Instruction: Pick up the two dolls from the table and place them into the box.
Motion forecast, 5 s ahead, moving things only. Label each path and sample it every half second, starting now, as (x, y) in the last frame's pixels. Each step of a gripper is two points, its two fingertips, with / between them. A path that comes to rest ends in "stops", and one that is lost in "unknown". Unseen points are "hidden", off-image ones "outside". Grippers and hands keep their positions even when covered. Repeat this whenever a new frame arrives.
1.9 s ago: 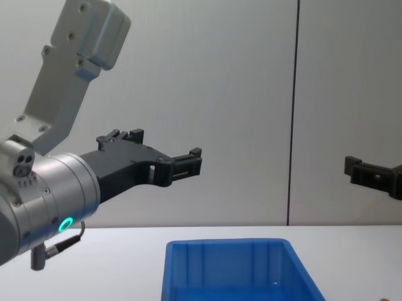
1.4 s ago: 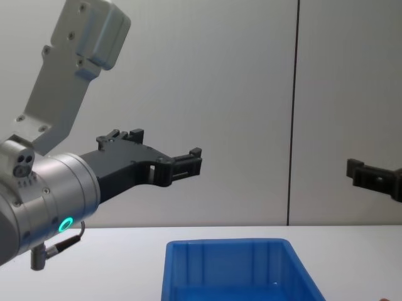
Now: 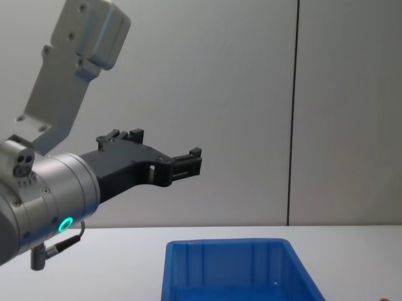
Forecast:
pink toy pig: hidden hidden hidden hidden hidden (394, 216) (327, 209) (258, 262) (216, 293) stops
right gripper: outside outside outside outside outside (390, 238)/(401, 227) (322, 230)/(351, 219) (298, 245)/(332, 225) (306, 261)/(344, 236) (361, 278)/(401, 253) outside

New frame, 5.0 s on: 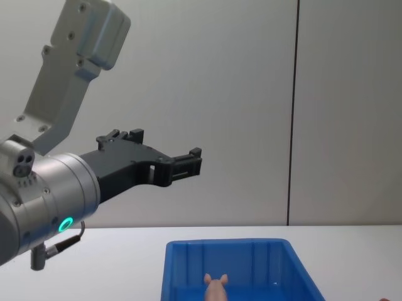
pink toy pig: (216, 293) (216, 293) (216, 293) (216, 293) (216, 293) (216, 293) (212, 293) (207, 294) stops
brown toy lion: (384, 300) (380, 286) (375, 272) (361, 254) (307, 220) (283, 235) hidden hidden hidden hidden hidden
left gripper: (138, 135)/(196, 156) (138, 135)/(196, 156) (138, 135)/(196, 156) (138, 135)/(196, 156) (138, 135)/(196, 156) (138, 135)/(196, 156) (138, 135)/(196, 156) (137, 136)/(195, 156) (132, 139)/(190, 160) (114, 161)/(173, 182) (79, 209)/(138, 232)
right gripper: outside outside outside (349, 265)/(376, 250) (297, 234)/(326, 219) (271, 254)/(300, 236) (265, 271)/(300, 246) (297, 253)/(336, 227) (344, 241)/(377, 218) (375, 233)/(401, 213) (380, 231)/(401, 211)

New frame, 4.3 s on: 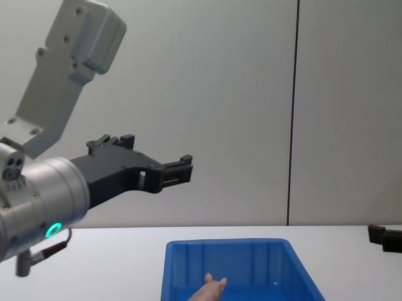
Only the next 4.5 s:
blue pawn-shaped toy: hidden hidden hidden hidden hidden hidden hidden hidden (160, 210) (232, 268)
left gripper: (129, 141)/(187, 162) (93, 190)/(152, 212) (57, 238)/(117, 262) (41, 284)/(101, 296) outside outside outside outside (150, 208)/(179, 219) (177, 189)/(224, 208)
right gripper: (372, 234)/(401, 213) (378, 232)/(401, 212) (383, 230)/(401, 211) stops

